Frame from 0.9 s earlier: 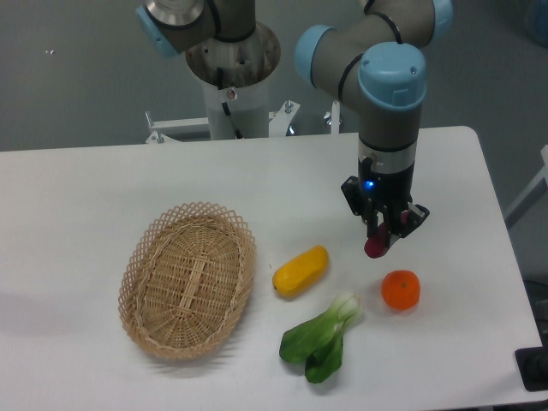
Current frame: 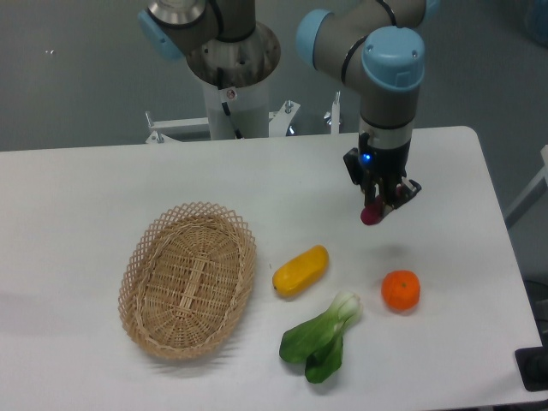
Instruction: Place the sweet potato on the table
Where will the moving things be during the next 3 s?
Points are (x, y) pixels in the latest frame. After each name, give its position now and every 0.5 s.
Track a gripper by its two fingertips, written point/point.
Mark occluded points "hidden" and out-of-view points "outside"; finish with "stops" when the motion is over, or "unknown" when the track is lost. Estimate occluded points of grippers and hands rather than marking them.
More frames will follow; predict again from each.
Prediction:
purple sweet potato: (378, 206) (371, 194) (361, 206) (360, 218) (371, 233) stops
gripper: (382, 211)/(375, 206) (363, 197)/(358, 192) (355, 210)/(350, 204) (363, 218)/(344, 199) (395, 229)/(357, 205) (430, 229)/(383, 209) (471, 181)/(423, 155)

